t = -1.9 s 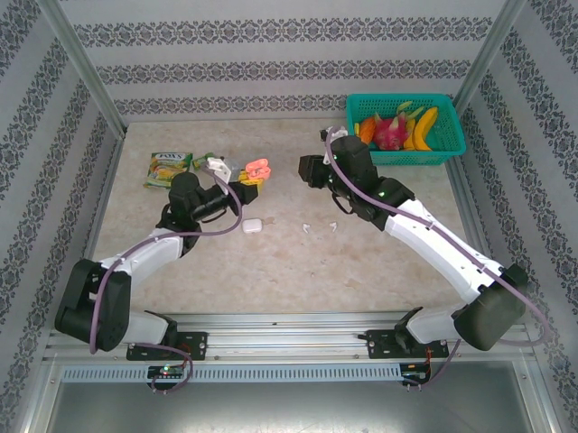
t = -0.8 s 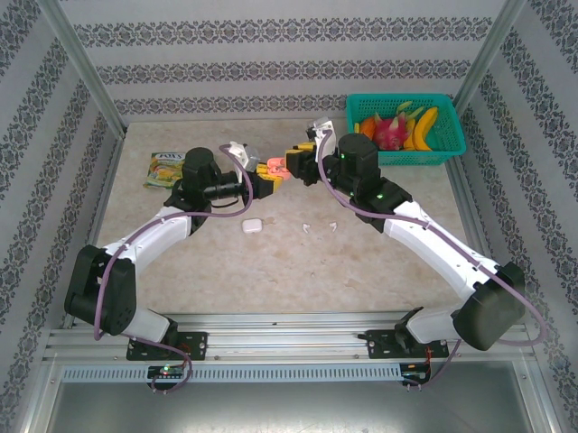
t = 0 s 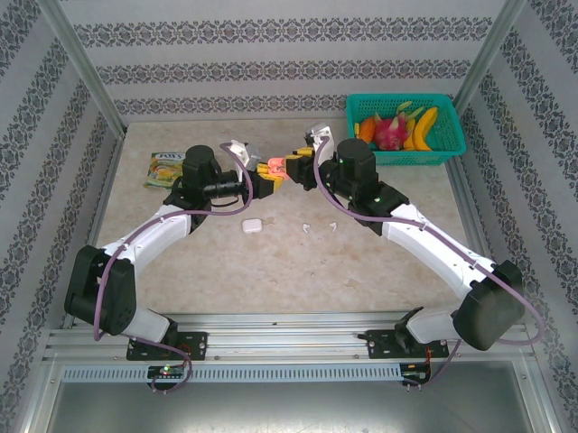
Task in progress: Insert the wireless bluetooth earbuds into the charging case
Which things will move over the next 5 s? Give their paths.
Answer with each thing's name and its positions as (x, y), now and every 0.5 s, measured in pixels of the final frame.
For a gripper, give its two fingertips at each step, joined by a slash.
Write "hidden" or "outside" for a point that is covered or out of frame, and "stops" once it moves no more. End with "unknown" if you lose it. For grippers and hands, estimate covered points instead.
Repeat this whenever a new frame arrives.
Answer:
pink charging case: (279, 168) (279, 167) (277, 167) (272, 170) (268, 174) (236, 164) (204, 153) (172, 143) (163, 144) (165, 149) (201, 158)
pink earbud: hidden hidden hidden hidden (274, 175) hidden hidden hidden hidden hidden (206, 157)
robot's left gripper: (280, 175)/(282, 179) (281, 173)/(283, 178) (281, 172)/(283, 176) (278, 172)/(281, 176) (269, 181)/(272, 184) (234, 159)/(240, 161) (189, 141)/(195, 141) (171, 148)/(177, 147) (163, 150)/(169, 148) (171, 156)/(176, 154) (204, 165)/(209, 165)
robot's right gripper: (287, 158)/(294, 154) (286, 158)/(293, 154) (284, 156)/(291, 153) (291, 151)/(297, 149) (302, 167)/(309, 167) (284, 171)/(299, 174) (233, 177)/(252, 179) (201, 169)/(222, 166) (200, 173)/(220, 170) (204, 170)/(225, 170) (258, 150)/(278, 154)

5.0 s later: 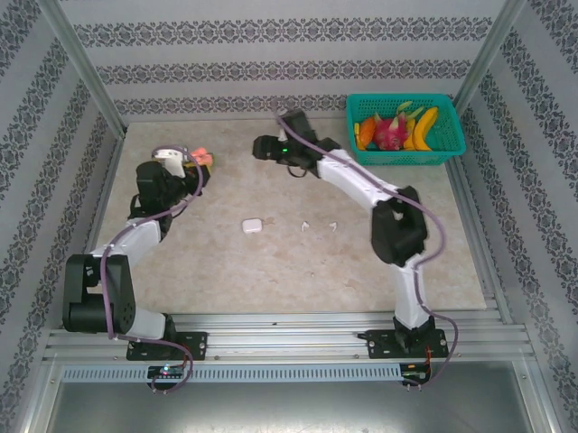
pink charging case: (201, 158) (253, 170) (278, 171) (283, 176) (291, 164) (293, 158) stops
pink earbud: (206, 157) (258, 171) (284, 171) (288, 177) (296, 164) (298, 157) stops
robot's left gripper: (203, 164)/(208, 165) (253, 178)/(257, 181) (279, 178)/(281, 183) (282, 182)/(284, 186) (290, 171)/(291, 175) (293, 166)/(293, 169) (295, 167)/(296, 170) (295, 165)/(296, 168) (295, 165)/(296, 168) (293, 163)/(296, 170) (286, 168)/(294, 181)
robot's right gripper: (256, 150)/(277, 154) (285, 170)/(302, 172) (291, 173)/(300, 174) (303, 177)/(311, 176) (301, 174)/(306, 173) (298, 168)/(302, 167) (296, 164)/(299, 163) (297, 163)/(299, 162) stops

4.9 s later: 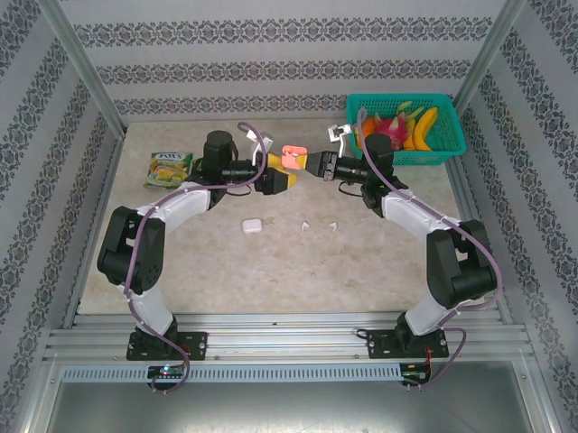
pink charging case: (294, 157) (297, 161) (298, 169) (296, 177) (297, 177) (299, 177) (300, 177) (300, 178) (298, 183) (294, 190) (309, 189)
pink earbud: (299, 155) (302, 160) (303, 167) (301, 175) (303, 175) (304, 175) (305, 176) (306, 176) (303, 182) (299, 189) (314, 188)
robot's left gripper: (289, 165)/(296, 178) (246, 154)/(266, 163) (195, 173)/(222, 166) (193, 175)/(213, 171) (193, 175)/(207, 172) (194, 176)/(207, 175) (196, 175)/(205, 174) (198, 176)/(204, 175) (199, 166)/(205, 165) (232, 145)/(239, 145) (254, 183)/(261, 183)
robot's right gripper: (299, 160)/(300, 160) (302, 159)/(304, 159) (304, 171)/(306, 171) (301, 181)/(303, 182) (302, 180)/(304, 180) (302, 179)/(304, 179) (303, 180)/(306, 180) (304, 180)/(306, 181) (301, 187)/(304, 187) (297, 196)/(299, 195) (309, 193)/(312, 192)

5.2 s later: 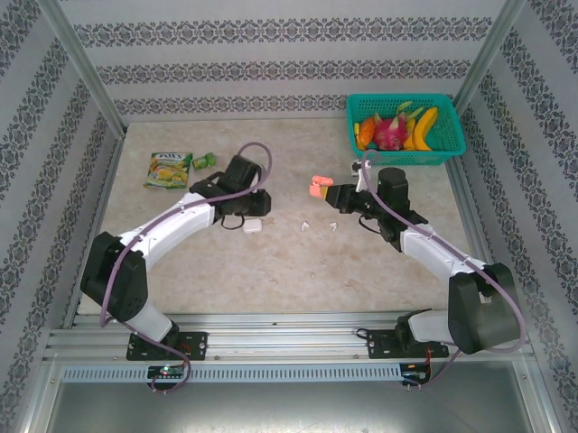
pink charging case: (321, 187) (323, 185) (325, 184) (316, 177) (299, 166) (277, 157) (270, 158) (269, 158) (259, 154) (243, 147) (229, 144)
pink earbud: (325, 186) (328, 184) (330, 183) (321, 176) (304, 164) (281, 155) (274, 156) (273, 155) (264, 151) (249, 145) (234, 143)
robot's left gripper: (261, 205)/(267, 205) (276, 241)/(282, 241) (275, 251)/(291, 251) (254, 208)/(289, 209) (241, 172)/(263, 169) (267, 172)/(273, 171) (268, 169)/(272, 169) (268, 166)/(270, 166) (268, 165)/(269, 165) (242, 153)/(244, 153) (228, 151)/(231, 151)
robot's right gripper: (323, 190)/(326, 190) (327, 188)/(330, 189) (327, 188)/(330, 188) (326, 184)/(329, 185) (303, 167)/(306, 168) (280, 160)/(282, 160) (275, 160)/(277, 160) (274, 160)/(275, 161) (273, 160)/(276, 161) (291, 179)/(301, 184) (278, 257)/(294, 258)

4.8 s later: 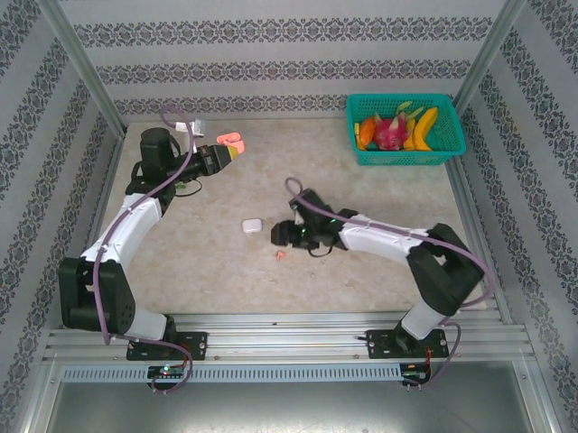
pink charging case: (231, 143) (225, 145) (224, 150) (225, 154) (227, 159) (247, 172) (267, 185) (267, 178) (267, 170) stops
pink earbud: (237, 142) (230, 144) (229, 149) (231, 153) (232, 158) (253, 171) (274, 185) (273, 178) (273, 170) stops
pink earbud: (280, 255) hidden hidden hidden hidden hidden (302, 151) hidden hidden hidden hidden
robot's left gripper: (232, 152)/(235, 151) (226, 154)/(229, 154) (226, 158)/(229, 157) (226, 159)/(229, 158) (228, 167)/(231, 166) (247, 181)/(250, 182) (266, 191)/(268, 196) (267, 179)/(270, 184) (265, 172)/(269, 177) stops
robot's right gripper: (276, 238)/(292, 240) (277, 256)/(291, 257) (278, 254)/(288, 255) (283, 250)/(290, 251) (276, 227)/(280, 229) (291, 187)/(293, 189) (301, 144)/(303, 144) (285, 164)/(289, 163) (278, 170)/(284, 169) (283, 164)/(289, 164) (282, 156)/(288, 156)

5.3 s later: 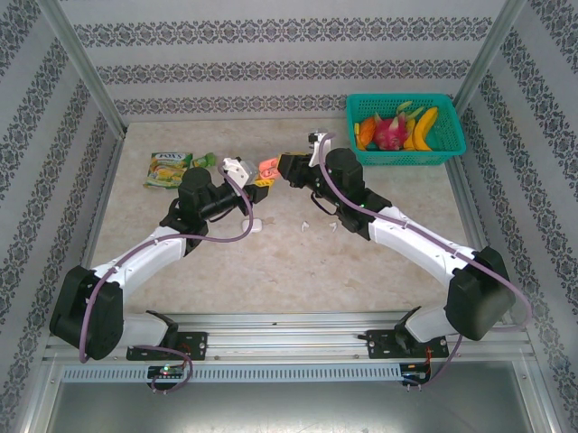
robot's right gripper: (280, 156)/(286, 156) (281, 157)/(286, 156) (280, 157)/(285, 157) (279, 160)/(284, 159) (277, 166)/(282, 165) (275, 167)/(285, 165) (274, 159)/(291, 159) (311, 140)/(319, 143) (294, 160)/(299, 163) (284, 163)/(288, 165) (285, 169)/(288, 170)

